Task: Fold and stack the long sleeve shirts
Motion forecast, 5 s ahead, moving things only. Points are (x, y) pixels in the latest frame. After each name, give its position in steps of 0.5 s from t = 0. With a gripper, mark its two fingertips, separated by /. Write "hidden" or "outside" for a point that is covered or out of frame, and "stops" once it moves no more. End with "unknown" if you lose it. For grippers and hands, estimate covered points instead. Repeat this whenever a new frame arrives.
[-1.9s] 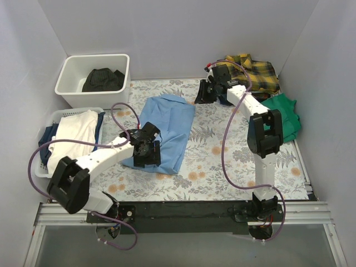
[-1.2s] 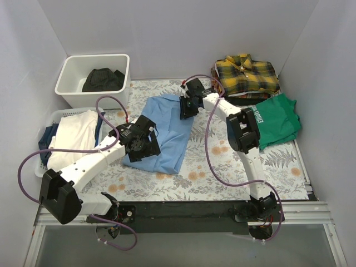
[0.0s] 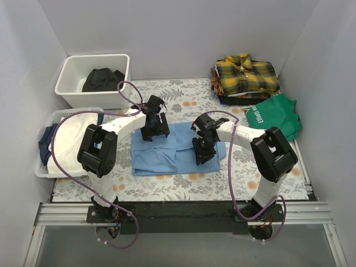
robot's left gripper: (152, 140)/(166, 136) (139, 136)/(155, 129) (132, 168)/(147, 160) (131, 177)/(146, 169) (130, 181)/(145, 174) (129, 184)/(144, 176) (128, 179)/(143, 171) (132, 162)/(146, 154) (137, 156)/(149, 146) (146, 155)/(148, 153) (141, 154)/(142, 153)
robot's right gripper: (197, 164)/(201, 163) (190, 143)/(195, 141) (174, 159)/(179, 157) (171, 161)/(175, 158) (172, 158)/(172, 158) (180, 153)/(180, 153) (180, 151)/(180, 151) (187, 157)/(188, 157) (187, 157)/(188, 157) (187, 156)/(191, 155) (190, 140)/(196, 139)

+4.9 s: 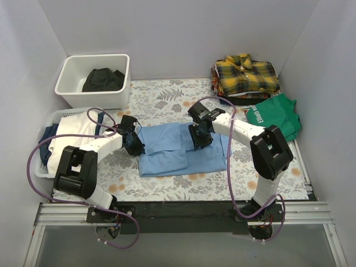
light blue button-up shirt: (182, 150) (180, 150) (179, 150) (176, 149) (176, 149) (176, 149) (176, 149) (175, 148) (175, 145) (181, 147) (188, 150)
robot's left gripper: (142, 154)/(144, 153) (139, 153)/(141, 152) (138, 148)/(140, 147) (139, 139)/(141, 138) (139, 139)/(141, 138) (139, 140)/(141, 139) (139, 139)/(141, 139) (140, 139)/(142, 139) (141, 135)/(143, 134) (159, 133)/(161, 133) (182, 132)/(184, 132)
robot's right gripper: (195, 149)/(201, 148) (181, 139)/(186, 137) (176, 152)/(177, 151) (176, 148)/(177, 148) (172, 164)/(173, 163) (173, 163)/(175, 162) (176, 133)/(179, 132) (171, 137)/(171, 137) (175, 128)/(178, 127) (198, 130)/(201, 129) (211, 128)/(214, 128)

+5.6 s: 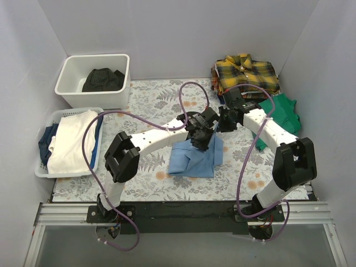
light blue button-up shirt: (196, 156) (198, 152) (198, 151) (198, 149) (199, 145) (200, 142) (199, 141) (198, 141) (197, 140) (189, 139) (182, 140)
robot's left gripper: (203, 149)/(206, 150) (205, 138)/(220, 143) (174, 128)/(189, 129) (168, 140)/(183, 141) (168, 143)/(182, 144) (168, 143)/(182, 144) (174, 132)/(188, 133) (187, 124)/(200, 126) (181, 132)/(193, 134) (171, 136)/(184, 136) (156, 144)/(171, 144)
robot's right gripper: (218, 130)/(221, 131) (221, 131)/(229, 132) (213, 137)/(221, 138) (215, 139)/(215, 139) (212, 124)/(212, 124) (207, 121)/(211, 121) (217, 117)/(221, 117) (210, 154)/(210, 154) (218, 158)/(218, 158) (213, 142)/(213, 142) (204, 129)/(206, 129)

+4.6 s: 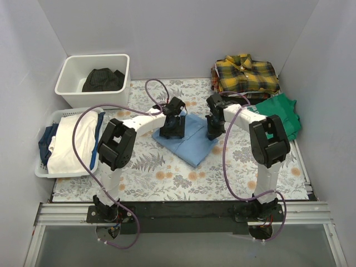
light blue button-up shirt: (187, 139) (180, 141) (180, 141) (180, 141) (180, 141) (176, 135) (171, 132) (167, 132) stops
robot's left gripper: (168, 138)/(181, 139) (157, 140)/(172, 140) (148, 118)/(163, 116) (155, 119)/(168, 117) (163, 123)/(165, 122) (162, 115)/(163, 115) (152, 115)/(153, 115) (144, 125)/(145, 125) (136, 125)/(147, 121) (131, 133)/(144, 129) (137, 138)/(143, 135)
robot's right gripper: (211, 139)/(211, 139) (203, 128)/(206, 128) (205, 127)/(209, 127) (206, 131)/(210, 132) (205, 131)/(210, 132) (204, 132)/(208, 132) (194, 128)/(198, 128) (185, 137)/(188, 137) (187, 131)/(194, 131) (187, 131)/(197, 132) (179, 131)/(187, 133)

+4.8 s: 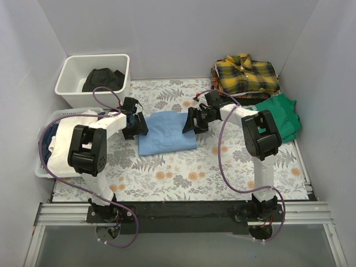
light blue button-up shirt: (167, 133) (166, 134) (181, 127) (203, 111) (195, 110) (174, 130) (168, 139) (168, 141) stops
robot's left gripper: (134, 138)/(146, 134) (137, 138)/(143, 135) (131, 136)/(144, 131) (128, 126)/(142, 120) (117, 120)/(129, 112) (99, 114)/(111, 103) (109, 113)/(122, 104) (131, 132)/(143, 126) (145, 149)/(158, 145) (146, 160)/(160, 155) (141, 149)/(154, 144)
robot's right gripper: (183, 132)/(191, 134) (176, 133)/(182, 134) (187, 137)/(187, 137) (218, 106)/(218, 106) (204, 110)/(204, 110) (170, 147)/(171, 141) (163, 157)/(171, 144) (185, 132)/(197, 124) (178, 117)/(187, 113) (177, 117)/(185, 114) (190, 135)/(197, 133)

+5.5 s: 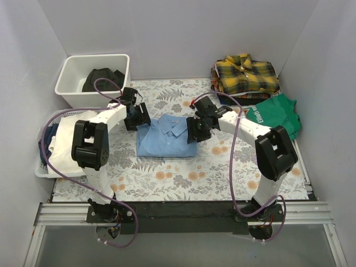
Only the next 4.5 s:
light blue button-up shirt: (169, 138) (169, 138) (169, 138) (169, 138) (168, 133) (166, 132) (164, 135) (162, 133) (161, 130) (159, 128)
robot's left gripper: (138, 130)/(150, 125) (141, 122)/(154, 117) (146, 126)/(157, 121) (151, 124)/(152, 123) (148, 117)/(149, 117) (139, 123)/(140, 122) (134, 133)/(135, 132) (134, 133)/(135, 132) (132, 122)/(133, 121) (131, 123)/(137, 120)
robot's right gripper: (188, 142)/(197, 141) (193, 133)/(205, 132) (197, 132)/(208, 133) (196, 134)/(196, 134) (197, 126)/(197, 126) (188, 115)/(188, 115) (183, 119)/(183, 119) (180, 117)/(180, 117) (181, 117)/(181, 117) (182, 115)/(185, 115)

